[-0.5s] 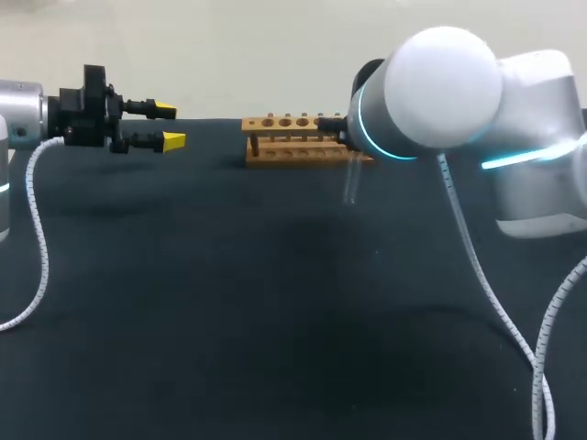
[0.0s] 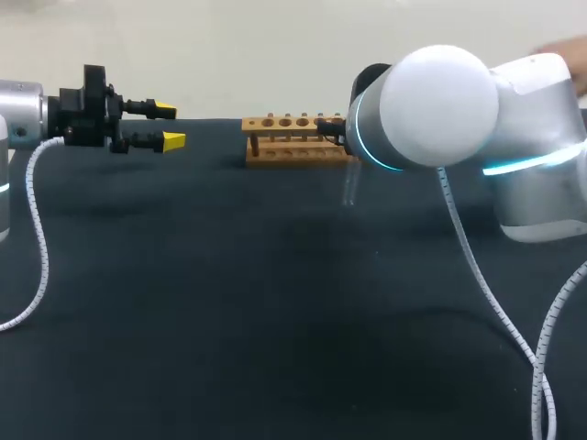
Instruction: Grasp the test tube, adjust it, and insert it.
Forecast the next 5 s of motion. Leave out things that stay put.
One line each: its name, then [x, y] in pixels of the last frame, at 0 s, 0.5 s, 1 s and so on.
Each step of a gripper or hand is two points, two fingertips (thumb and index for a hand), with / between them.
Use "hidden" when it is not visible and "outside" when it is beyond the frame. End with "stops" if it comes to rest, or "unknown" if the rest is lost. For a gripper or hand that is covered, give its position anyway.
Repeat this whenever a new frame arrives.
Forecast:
clear glass test tube: [356, 148] [357, 148] [358, 148] [353, 147] [347, 147] [335, 144] stops
human hand: [518, 93]/[497, 80] [460, 94]/[441, 82] [402, 95]/[385, 84] outside outside outside outside outside outside outside outside
robot's right gripper: [350, 143]/[363, 145] [350, 143]/[363, 145] [350, 143]/[363, 145] [350, 143]/[363, 145] [344, 148]/[356, 148] [329, 148]/[340, 148] [326, 149]/[337, 149] [327, 150]/[338, 150] [329, 155]/[340, 156] [330, 156]/[340, 157] [327, 149]/[338, 150]

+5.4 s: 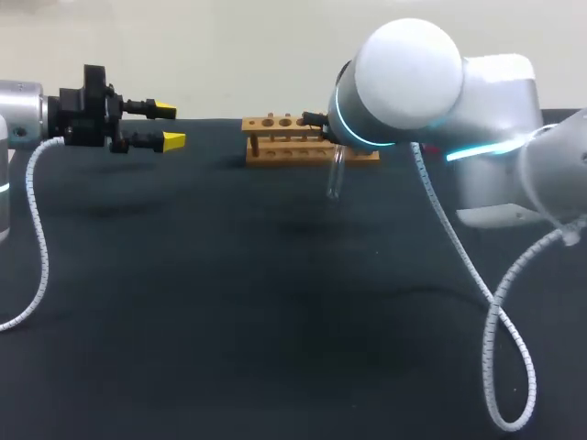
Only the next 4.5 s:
clear glass test tube: [341, 143] [354, 145] [355, 146] [360, 116] [357, 93] [350, 75] [346, 67] [347, 74] [346, 84] [345, 94]
robot's right gripper: [335, 139]/[347, 141] [347, 139]/[360, 141] [347, 139]/[359, 141] [349, 118]/[361, 120] [351, 87]/[364, 88] [338, 61]/[350, 62] [334, 60]/[346, 61] [338, 66]/[350, 66] [336, 77]/[347, 77] [335, 86]/[346, 87]

